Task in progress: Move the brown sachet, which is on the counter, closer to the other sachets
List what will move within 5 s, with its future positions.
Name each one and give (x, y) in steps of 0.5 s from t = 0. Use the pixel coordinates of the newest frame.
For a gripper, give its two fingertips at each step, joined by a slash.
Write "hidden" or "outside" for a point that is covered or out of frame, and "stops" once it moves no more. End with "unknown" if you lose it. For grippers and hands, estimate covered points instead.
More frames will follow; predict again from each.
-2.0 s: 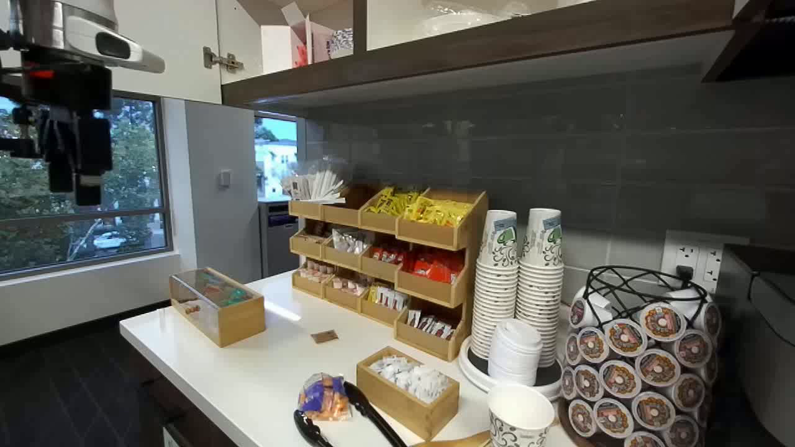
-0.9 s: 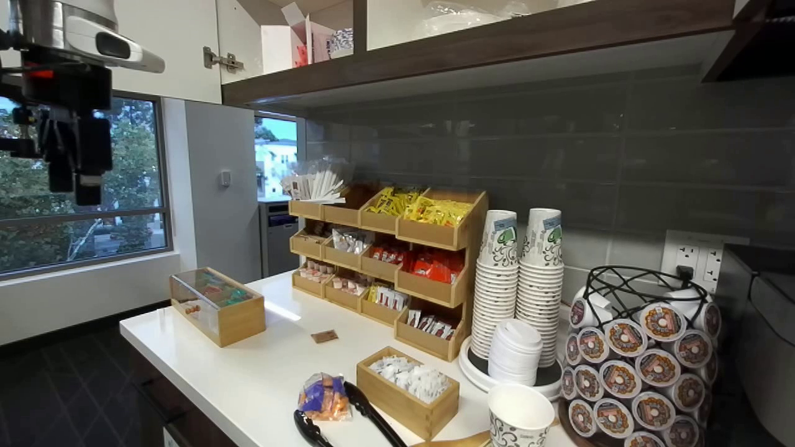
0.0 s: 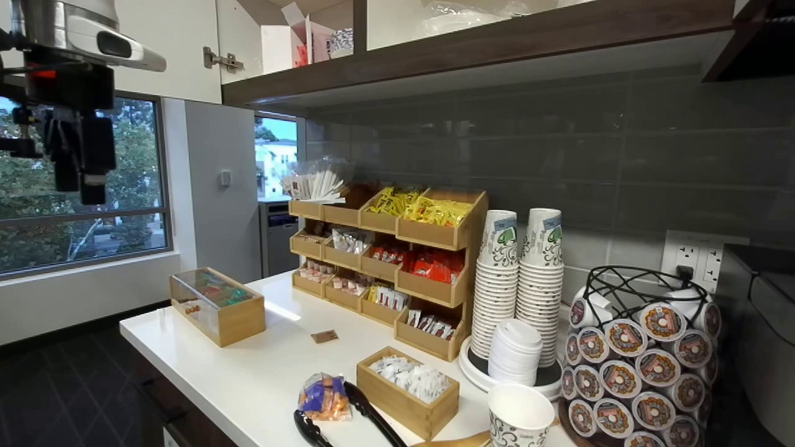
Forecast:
gripper: (96, 205)/(72, 194) (215, 221)/(189, 207) (238, 259)/(210, 245) (247, 263)/(221, 249) (297, 298)/(271, 283) (318, 309)/(291, 296) (318, 315)/(290, 302) (325, 320)/(299, 308) (340, 331)/(314, 320) (342, 332)/(317, 322) (341, 337)/(327, 331)

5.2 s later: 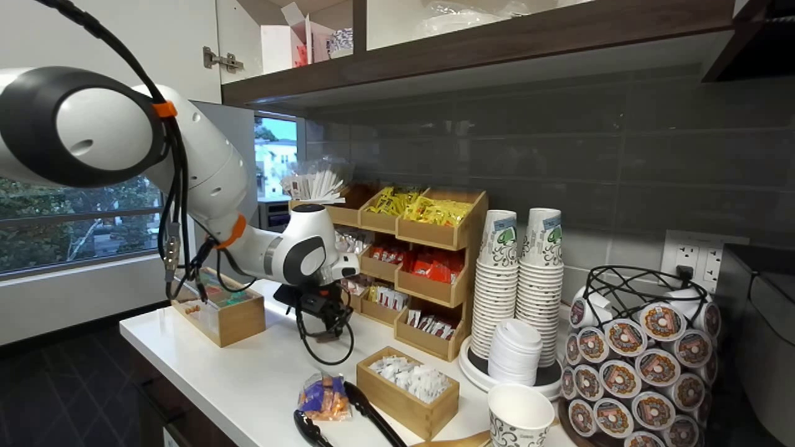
brown sachet: (324, 337) (322, 336) (319, 335) (319, 335) (319, 334) (318, 332) (317, 327) (308, 297) (300, 267) hidden hidden
gripper: (340, 335)/(332, 331) (332, 332)/(332, 331) (320, 317)/(320, 317) (334, 317)/(323, 312) (339, 337)/(316, 327) (334, 334)/(325, 330) (326, 330)/(325, 329) (309, 299)/(308, 298) (297, 267)/(296, 266) (296, 251)/(295, 250) (300, 247)/(299, 247)

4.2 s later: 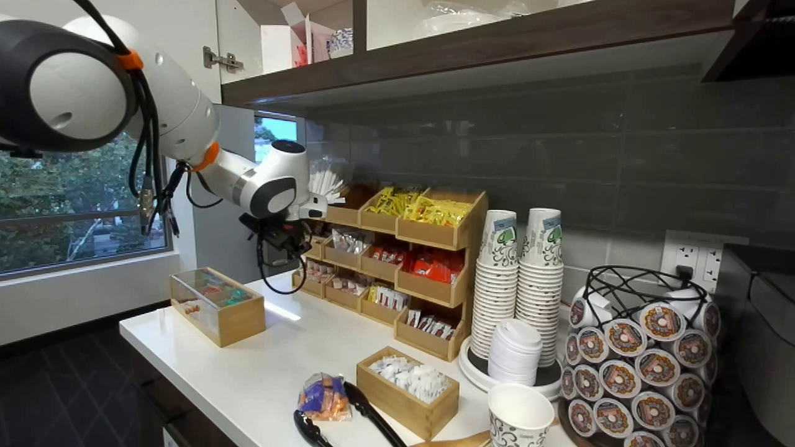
brown sachet: (297, 258) hidden hidden hidden hidden hidden hidden hidden hidden (308, 303) (308, 303)
gripper: (294, 262)/(293, 261) (299, 246)/(298, 245) (304, 245)/(303, 245) (314, 244)/(313, 243) (314, 236)/(313, 235) (317, 234)/(316, 233) (319, 234)/(318, 233) (325, 235)/(325, 234) (326, 234)/(325, 233) (330, 241)/(322, 228) (328, 243)/(314, 224)

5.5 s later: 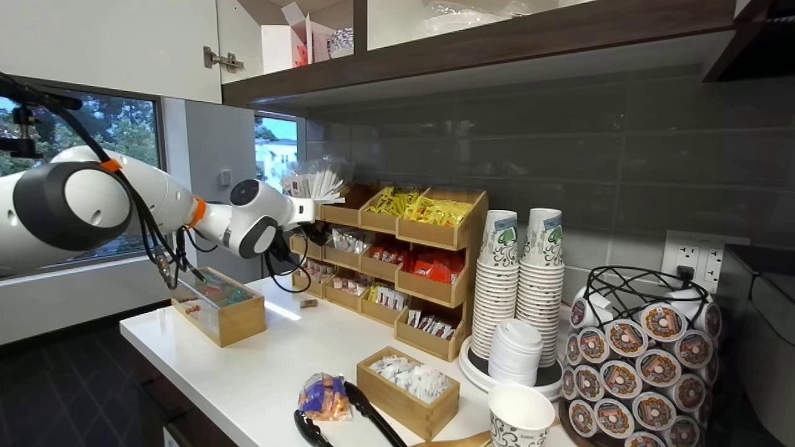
gripper: (325, 241)/(308, 225) (322, 252)/(302, 240) (320, 274)/(298, 264) (316, 291)/(293, 282) (314, 301)/(291, 293) (313, 304)/(293, 299) (311, 302)/(302, 299) (312, 301)/(311, 301) (312, 288)/(312, 288) (310, 266)/(308, 265) (316, 289)/(300, 283)

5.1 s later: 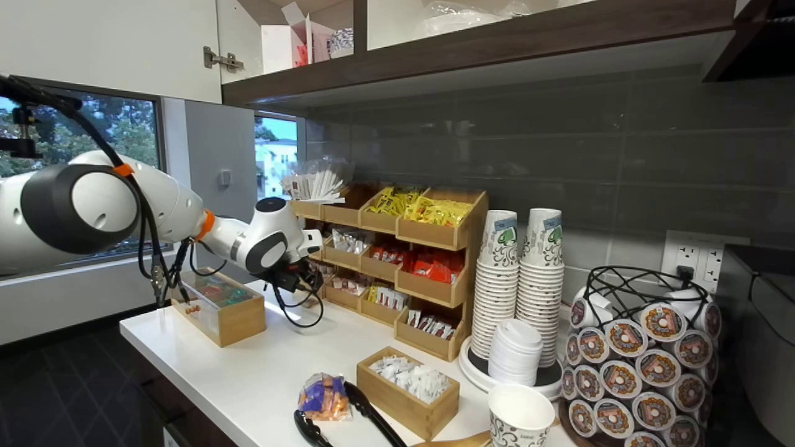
brown sachet: (308, 303) (308, 303) (308, 303) (308, 303) (309, 301) (309, 289) (309, 269) (308, 251) (303, 235) stops
gripper: (317, 291)/(299, 284) (318, 298)/(295, 289) (318, 303)/(299, 296) (314, 302)/(308, 299) (311, 301)/(311, 301) (309, 285)/(309, 285) (307, 269)/(307, 268) (301, 254)/(300, 254) (295, 242)/(295, 242) (297, 236)/(297, 236) (305, 234)/(304, 234)

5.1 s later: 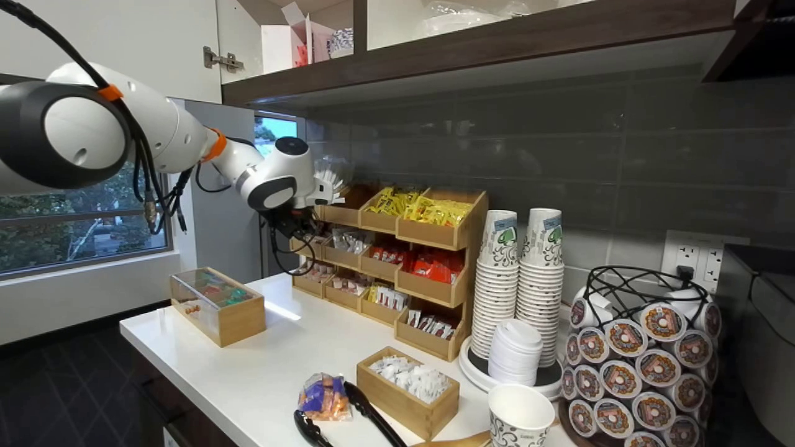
gripper: (305, 234)/(305, 234) (307, 236)/(307, 236) (311, 237)/(311, 237) (314, 234)/(314, 234) (317, 234)/(317, 234) (322, 241)/(318, 231) (324, 247)/(314, 225) (322, 246)/(310, 224) (324, 239)/(308, 219) (317, 239)/(299, 220) (305, 248)/(285, 229)

